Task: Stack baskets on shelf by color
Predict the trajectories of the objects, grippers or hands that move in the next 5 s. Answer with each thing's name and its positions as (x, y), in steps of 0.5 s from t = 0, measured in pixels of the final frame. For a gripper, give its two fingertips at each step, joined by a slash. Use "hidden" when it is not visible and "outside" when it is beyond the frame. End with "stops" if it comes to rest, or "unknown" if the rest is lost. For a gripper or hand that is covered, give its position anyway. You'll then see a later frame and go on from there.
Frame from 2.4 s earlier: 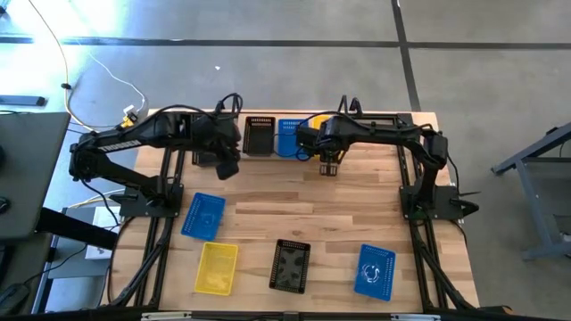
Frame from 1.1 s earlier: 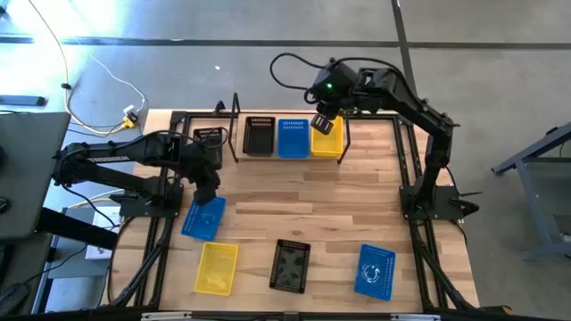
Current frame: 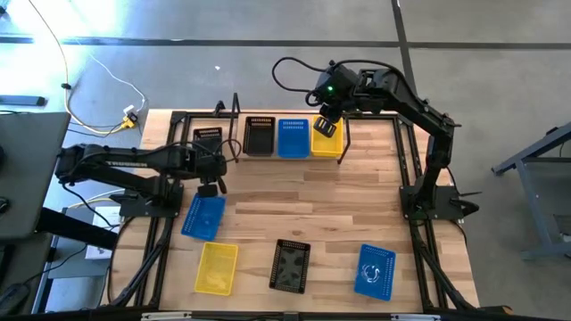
black plastic basket: (207, 147) (207, 147) (207, 147) (207, 147) (208, 146) (209, 135) (222, 114) (235, 94) (253, 121) (260, 131) (259, 134)
robot's left gripper: (216, 163)/(217, 171) (208, 158)/(208, 166) (208, 160)/(208, 168) (209, 162)/(209, 168) (208, 169)/(208, 169) (206, 154)/(206, 154) (208, 118)/(208, 118) (240, 116)/(240, 116) (255, 139)/(255, 139) (259, 146)/(259, 146) (258, 146)/(258, 146)

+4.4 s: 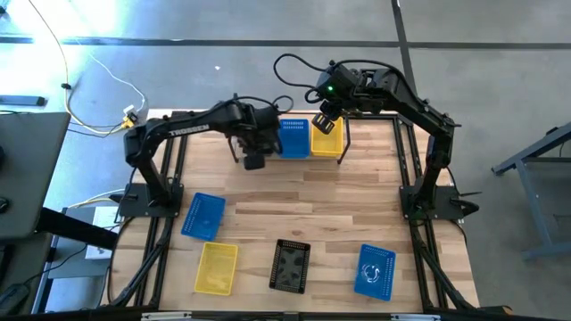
robot's left gripper: (259, 146)/(259, 146) (258, 146)/(258, 146) (258, 143)/(259, 147) (255, 144)/(255, 150) (242, 150)/(243, 156) (228, 160)/(230, 166) stops
robot's right gripper: (323, 106)/(327, 101) (323, 106)/(327, 101) (323, 107)/(327, 102) (321, 129)/(325, 124) (318, 172)/(320, 165) (334, 218)/(336, 212) (353, 263)/(355, 256) (366, 291)/(366, 284) (370, 302)/(371, 295) (374, 298)/(376, 292) (364, 291)/(364, 291)

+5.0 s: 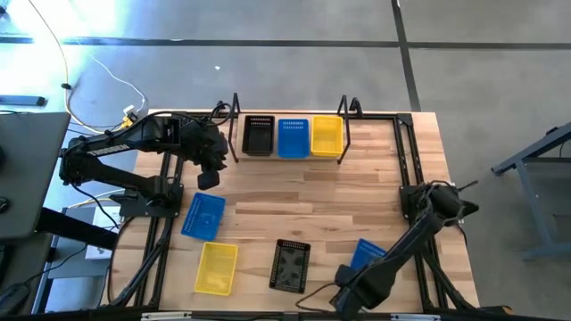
blue plastic basket: (367, 266) (327, 233) (298, 170) (290, 125) (295, 121) (296, 128) (294, 130) (294, 131) stops
robot's left gripper: (226, 160)/(226, 166) (226, 160)/(226, 166) (226, 160)/(226, 166) (225, 160)/(227, 166) (225, 160)/(227, 166) (225, 158)/(227, 164) (225, 157)/(227, 163) (225, 157)/(227, 163) (225, 157)/(227, 163) (224, 158)/(226, 164) (222, 174)/(223, 180)
robot's right gripper: (364, 291)/(364, 291) (328, 256)/(328, 256) (301, 194)/(301, 194) (297, 144)/(297, 144) (300, 141)/(300, 141) (301, 148)/(301, 148) (299, 149)/(299, 149) (299, 150)/(299, 150) (297, 149)/(297, 145) stops

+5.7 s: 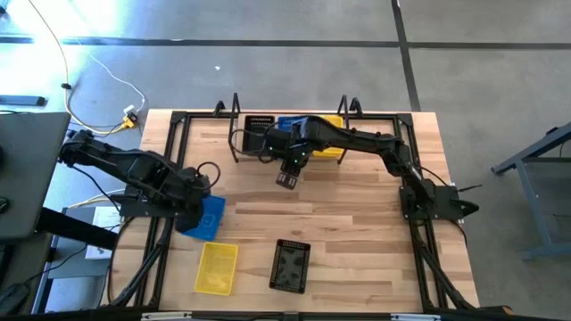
yellow plastic basket: (216, 268) (216, 268) (216, 268) (216, 268) (216, 268) (216, 268) (216, 268) (218, 269) (230, 267) (250, 243) (261, 210)
robot's left gripper: (203, 206)/(203, 212) (198, 213)/(199, 219) (199, 223)/(200, 229) (197, 243)/(198, 250) (195, 252)/(198, 257) (194, 255)/(199, 259) (196, 263)/(202, 266) (202, 268)/(206, 270) (218, 266)/(218, 266) (237, 239)/(237, 239) (248, 206)/(248, 206)
robot's right gripper: (288, 171)/(290, 167) (287, 196)/(289, 191) (290, 220)/(292, 215) (288, 220)/(291, 216) (288, 219)/(291, 215) (287, 210)/(289, 206) (289, 211)/(291, 206) (291, 211)/(292, 206) (292, 211)/(292, 206) (291, 219)/(290, 214) (293, 218)/(292, 213)

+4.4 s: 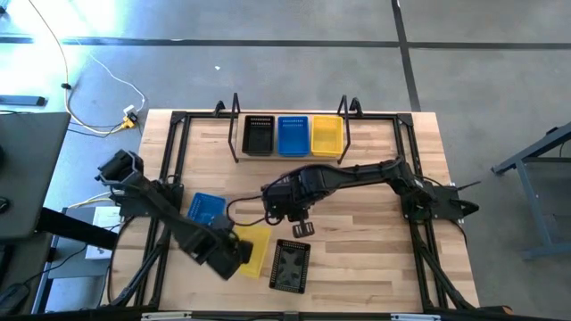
yellow plastic basket: (247, 250) (260, 217) (265, 184) (280, 174) (283, 173) (287, 173) (289, 172) (291, 170) (292, 171) (295, 175) (294, 166)
robot's left gripper: (233, 246)/(233, 246) (247, 212)/(247, 212) (252, 180)/(252, 180) (267, 171)/(267, 171) (271, 172)/(271, 172) (275, 173)/(275, 173) (277, 175)/(277, 175) (277, 176)/(277, 176) (275, 176)/(277, 178) (271, 174)/(276, 179) (268, 161)/(272, 168)
robot's right gripper: (291, 215)/(290, 209) (293, 223)/(292, 217) (279, 218)/(278, 212) (274, 207)/(273, 201) (281, 203)/(282, 198) (287, 201)/(288, 196) (293, 204)/(294, 198) (295, 195)/(296, 192) (296, 193)/(296, 193) (299, 198)/(299, 198) (298, 193)/(298, 193)

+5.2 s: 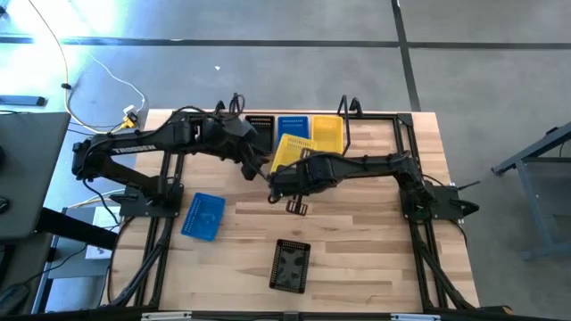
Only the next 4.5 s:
yellow plastic basket: (293, 160) (301, 130) (315, 112) (327, 118) (327, 127) (327, 129) stops
robot's left gripper: (265, 154)/(269, 161) (256, 143)/(260, 150) (251, 142)/(256, 148) (252, 141)/(257, 148) (252, 141)/(257, 148) (252, 141)/(257, 147) (252, 141)/(257, 148) (244, 147)/(249, 154) (223, 171)/(228, 177) (206, 191)/(213, 196)
robot's right gripper: (298, 182)/(298, 182) (303, 147)/(303, 147) (322, 132)/(322, 132) (331, 135)/(331, 135) (336, 145)/(336, 145) (334, 145)/(334, 145) (334, 143)/(334, 143) (334, 146)/(336, 140) (324, 145)/(326, 138) (318, 148)/(321, 142)

